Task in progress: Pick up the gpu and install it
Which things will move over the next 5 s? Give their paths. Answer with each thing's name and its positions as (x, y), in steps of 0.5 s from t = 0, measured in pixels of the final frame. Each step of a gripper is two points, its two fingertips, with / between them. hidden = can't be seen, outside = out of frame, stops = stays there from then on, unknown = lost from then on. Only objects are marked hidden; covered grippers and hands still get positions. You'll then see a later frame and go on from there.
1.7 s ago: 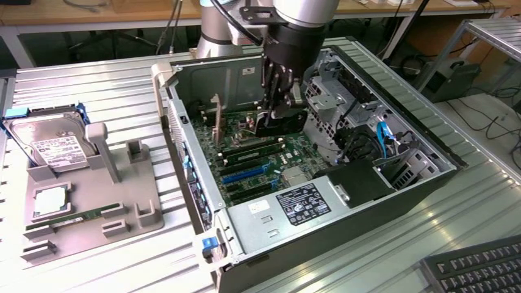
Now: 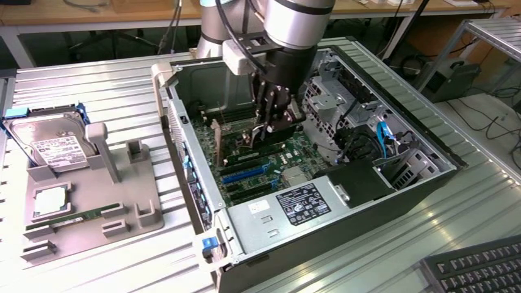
graphics card with black cooler: (258, 137) (254, 142) (253, 147) (252, 150) (251, 152) (250, 154) (249, 156) (248, 157) stops
gripper: (261, 131)/(266, 138) (258, 137)/(262, 143) (257, 141)/(261, 147) (256, 144)/(260, 150) (255, 145)/(259, 152) (253, 147)/(257, 154) (252, 150)/(256, 157) (250, 152)/(254, 159) stops

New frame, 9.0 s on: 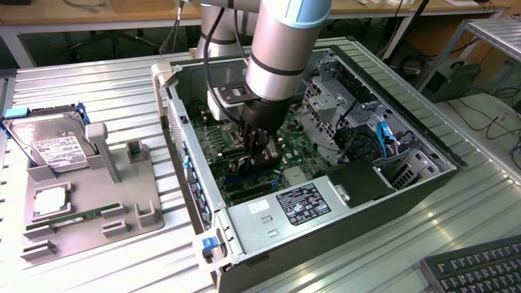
gripper: (248, 161)/(251, 168) (246, 159)/(252, 169) (248, 152)/(253, 162) (247, 149)/(252, 157) (249, 152)/(249, 154) (249, 153)/(249, 153) (249, 153)/(249, 153) (249, 153)/(249, 153) (247, 154)/(247, 154) (245, 156)/(245, 156) (244, 159)/(244, 159)

